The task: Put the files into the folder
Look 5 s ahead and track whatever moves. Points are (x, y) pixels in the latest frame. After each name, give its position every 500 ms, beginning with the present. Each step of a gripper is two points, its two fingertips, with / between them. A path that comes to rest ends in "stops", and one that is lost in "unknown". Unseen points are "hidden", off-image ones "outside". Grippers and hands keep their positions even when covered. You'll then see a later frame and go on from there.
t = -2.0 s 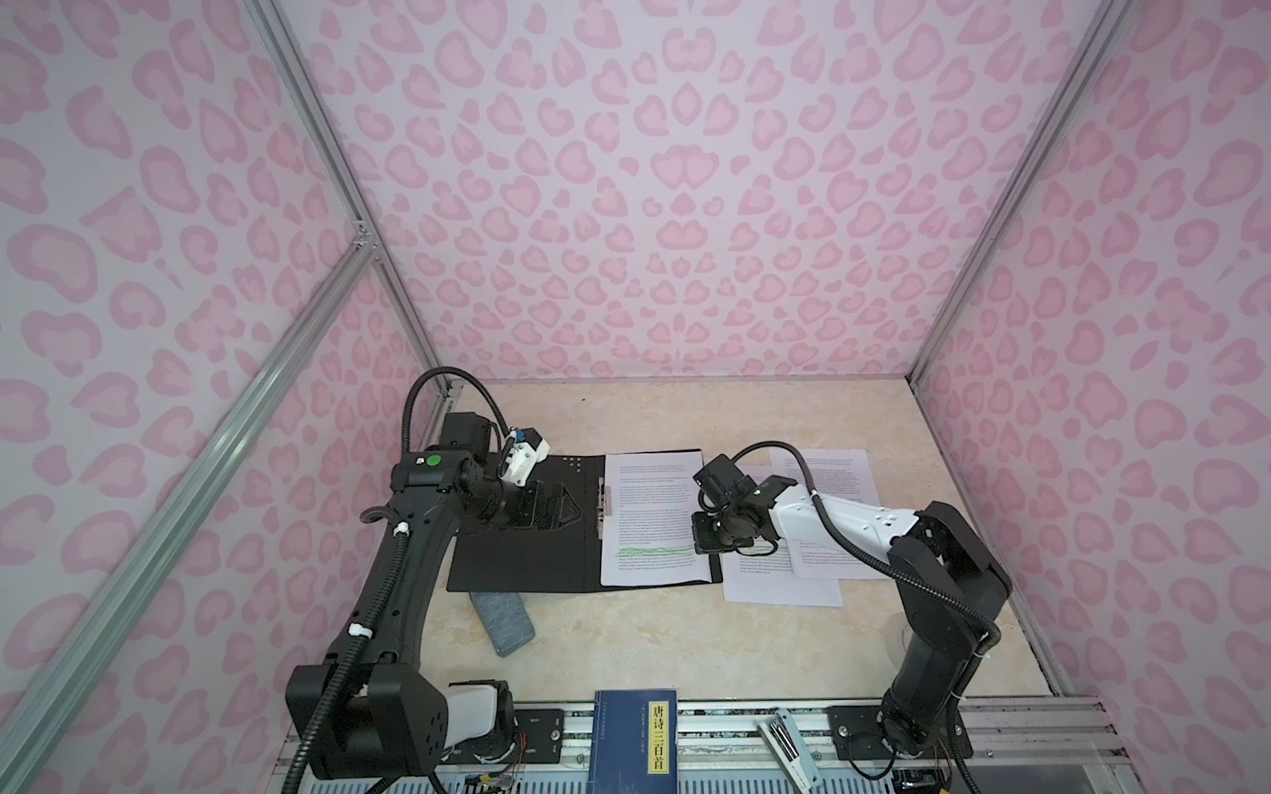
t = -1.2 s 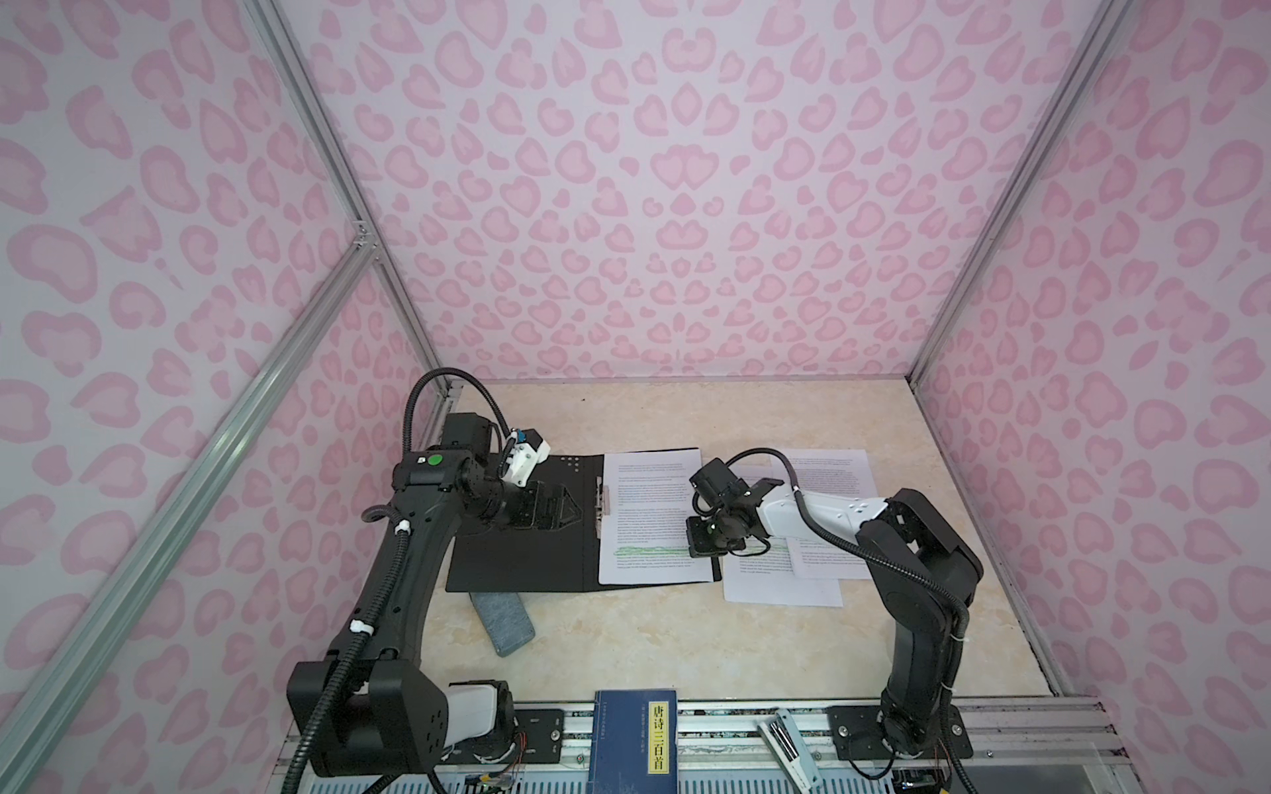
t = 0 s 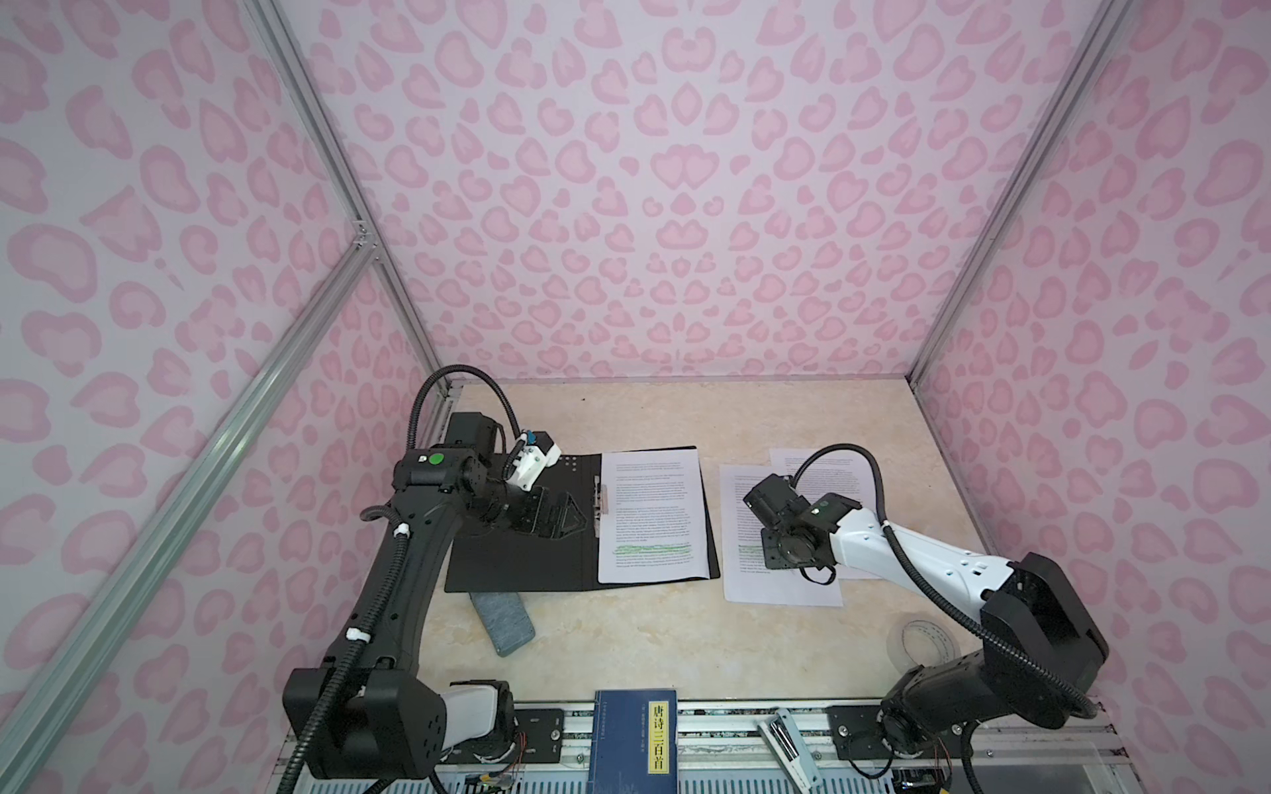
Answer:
plain printed sheet: (834, 514) (834, 514) (834, 510) (782, 506) (729, 501) (686, 504) (671, 514) stops
robot's left gripper: (542, 519)/(584, 524) (546, 522)/(587, 527) (548, 522)/(590, 527) (563, 501)/(602, 501) (591, 490)/(624, 478) (589, 503)/(623, 488) (593, 514)/(626, 497) (567, 518)/(608, 515) (552, 536)/(594, 544) stops
robot's right gripper: (777, 552)/(800, 550) (786, 565)/(807, 564) (801, 566)/(803, 566) (777, 532)/(778, 532) (686, 539)/(687, 538) (639, 555)/(640, 554) (621, 565)/(634, 559) (701, 540)/(716, 540) (728, 528)/(743, 532) (718, 524)/(731, 528) (713, 518)/(720, 519)

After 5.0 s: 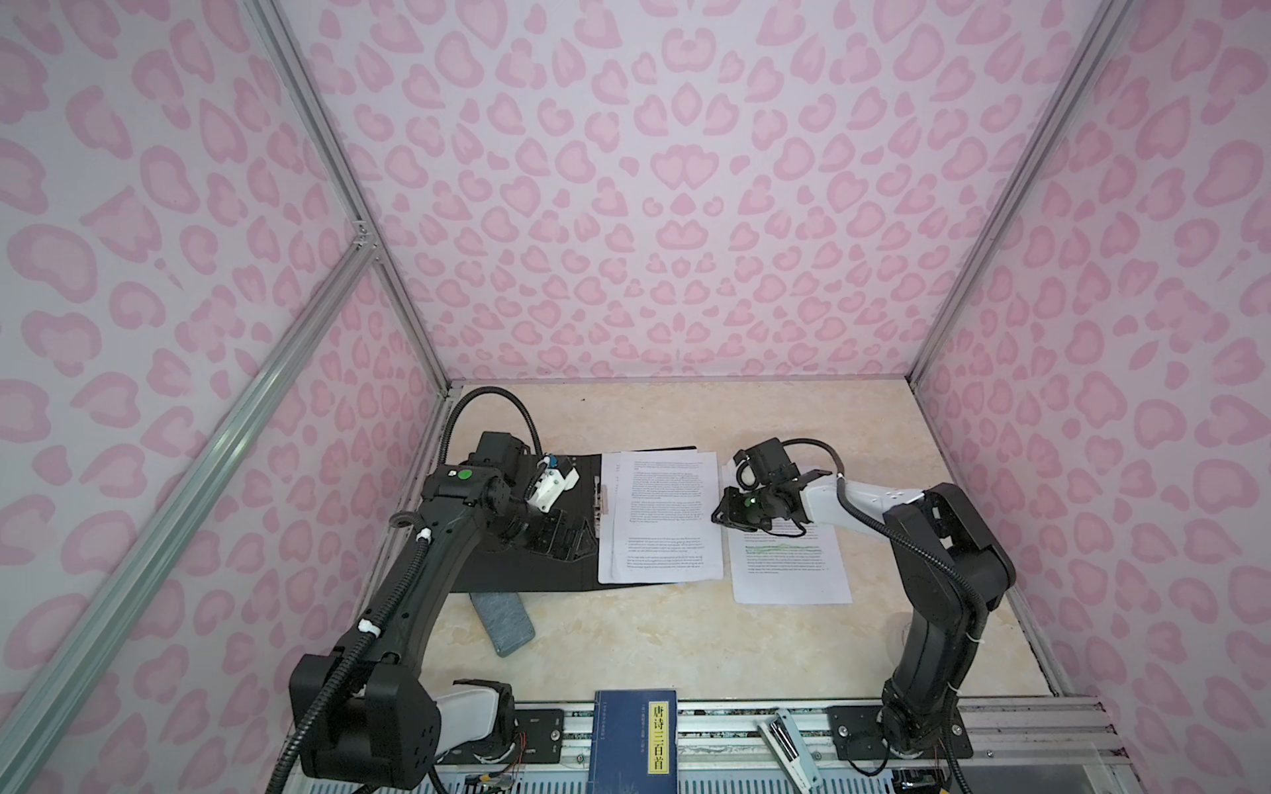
printed sheet with green highlight: (784, 534) (784, 534) (784, 534) (784, 534) (784, 534) (784, 534) (784, 534) (784, 534) (784, 534) (786, 541) (815, 548)
robot's left gripper: (553, 540)/(595, 549) (553, 541)/(595, 549) (553, 542)/(595, 550) (551, 535)/(594, 544) (567, 524)/(607, 536) (685, 517)/(724, 537) (717, 528)/(759, 543) (717, 538)/(759, 551) (723, 542)/(765, 554) (731, 545)/(771, 555) (733, 543)/(774, 554)
robot's right gripper: (713, 518)/(720, 519) (708, 513)/(713, 514) (697, 509)/(702, 510) (705, 502)/(721, 503) (792, 531)/(815, 535) (851, 550)/(875, 563) (851, 551)/(873, 565) (844, 550)/(866, 564) (832, 541)/(853, 554) (814, 535)/(832, 548) (818, 547)/(831, 557)

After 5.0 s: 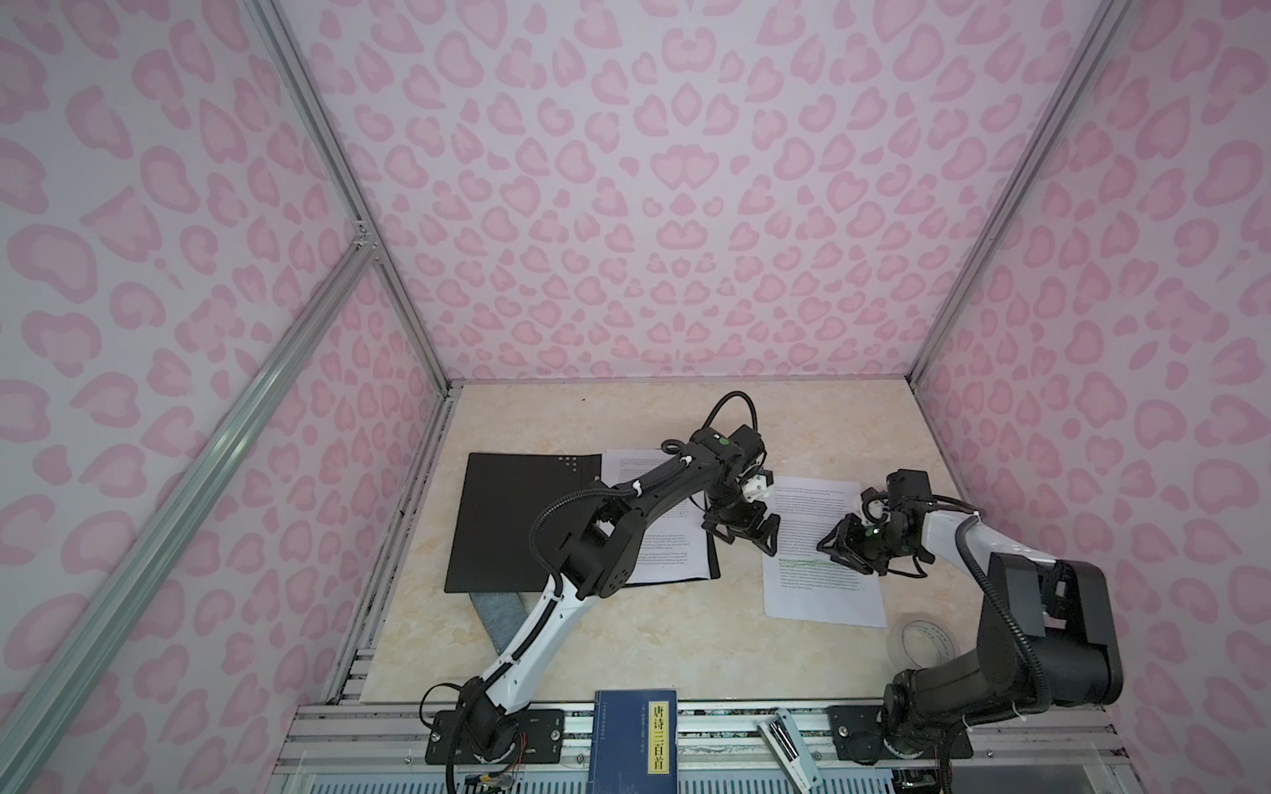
robot's left gripper: (733, 542)/(773, 554) (723, 540)/(764, 555) (733, 542)/(773, 555) (742, 542)/(781, 553) (755, 547)/(792, 553) (755, 546)/(791, 547) (746, 540)/(782, 542) (742, 537)/(780, 543) (743, 541)/(782, 546) (757, 553)/(792, 550) (754, 547)/(787, 542)
robot's right gripper: (818, 548)/(831, 558) (849, 525)/(871, 540) (876, 537)/(898, 555) (871, 542)/(893, 558) (846, 531)/(865, 546) (833, 545)/(847, 557) (833, 551)/(846, 563) (863, 550)/(887, 568) (859, 557)/(882, 578) (826, 538)/(843, 557) (831, 544)/(844, 556)

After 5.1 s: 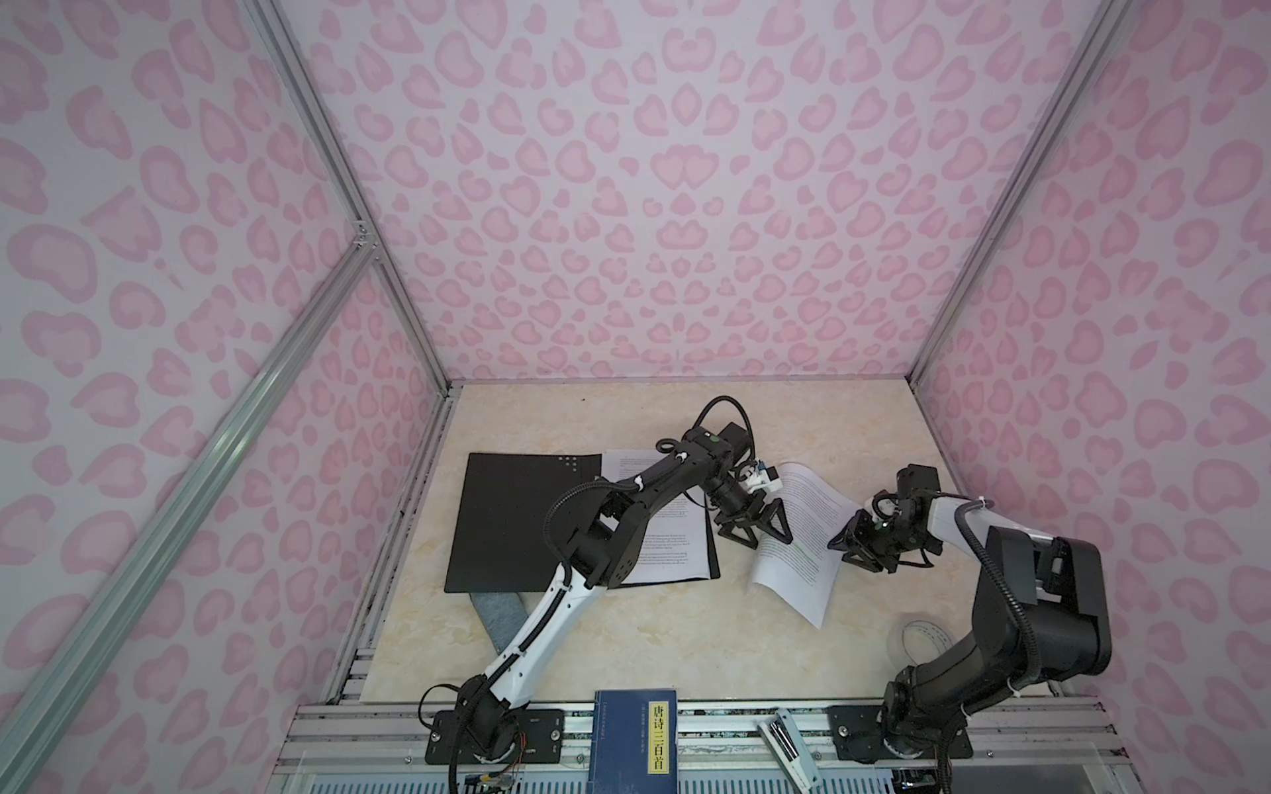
printed sheet with green highlight: (806, 544) (794, 540) (782, 530) (741, 525) (670, 503) (676, 498) (685, 494) (685, 494) (683, 496) (671, 504) (657, 512)
robot's left gripper: (754, 547)/(788, 542) (752, 551)/(785, 546) (748, 540)/(771, 539) (704, 510)/(726, 509) (629, 497)/(650, 493) (604, 512)/(644, 505) (598, 480)/(641, 472) (545, 460)/(590, 450) (531, 462)/(573, 449) (537, 472)/(576, 458) (541, 482)/(579, 467)
robot's right gripper: (828, 546)/(842, 558) (815, 538)/(827, 550) (811, 520)/(823, 534) (805, 494)/(816, 509) (776, 489)/(787, 502) (759, 496)/(772, 509) (748, 480)/(762, 492) (733, 490)/(747, 499) (733, 510)/(741, 514) (725, 525)/(726, 526) (709, 533)/(710, 534)

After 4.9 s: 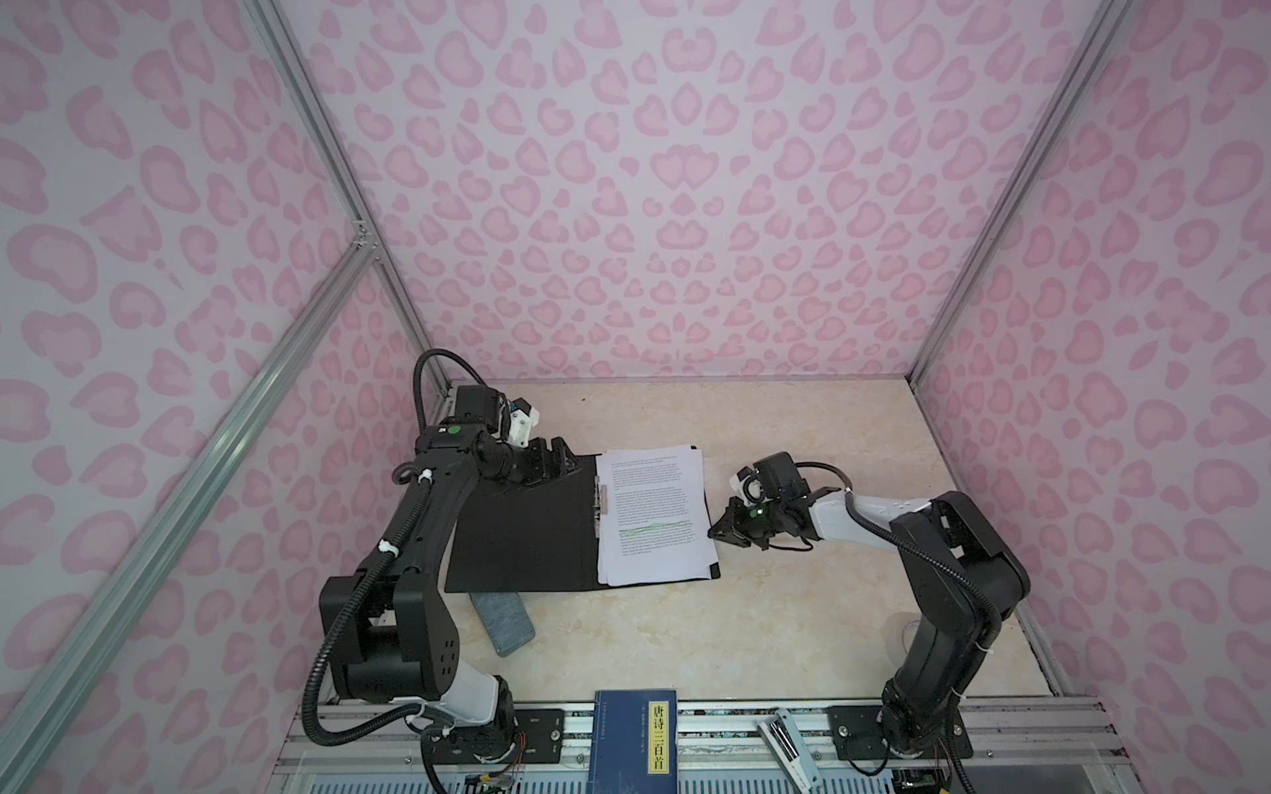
robot's left gripper: (541, 480)/(579, 465) (541, 482)/(579, 467) (543, 484)/(581, 469) (544, 477)/(582, 462) (558, 485)/(597, 474) (568, 481)/(607, 470) (569, 480)/(608, 469) (569, 480)/(608, 469) (570, 483)/(608, 472) (566, 477)/(606, 467) (560, 484)/(602, 477)
robot's right gripper: (709, 533)/(710, 534) (702, 533)/(703, 533) (690, 527)/(700, 534) (702, 523)/(718, 529) (709, 469)/(722, 475) (698, 448)/(711, 455) (693, 449)/(702, 454) (694, 449)/(696, 450) (686, 451)/(692, 454) (700, 456)/(711, 461) (706, 524)/(718, 529)

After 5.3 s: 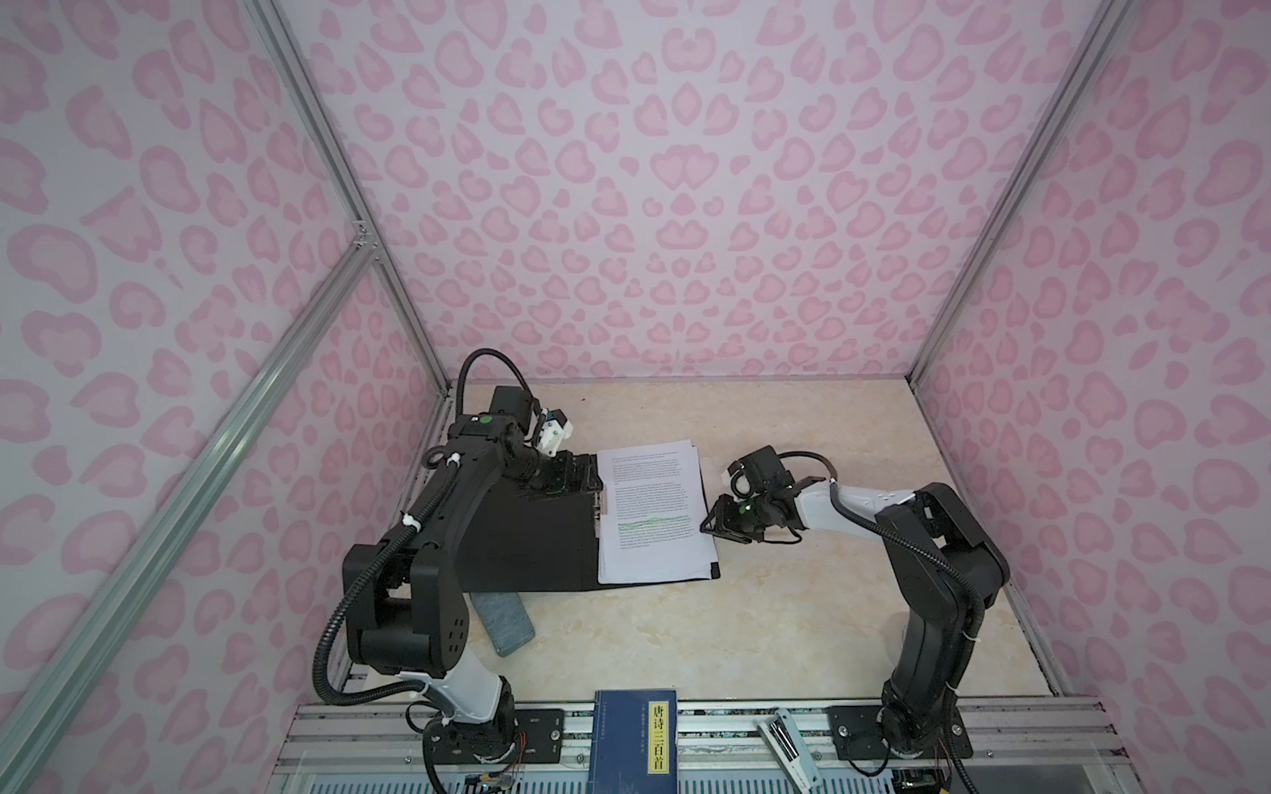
robot's right gripper: (701, 529)/(712, 533) (703, 545)/(710, 548) (703, 552)/(711, 555) (699, 563)/(706, 565) (695, 571)/(700, 573) (692, 568)/(693, 568) (700, 572)/(700, 572) (700, 571)/(710, 573) (719, 519)/(729, 523) (707, 469)/(716, 473) (698, 467)/(707, 472)

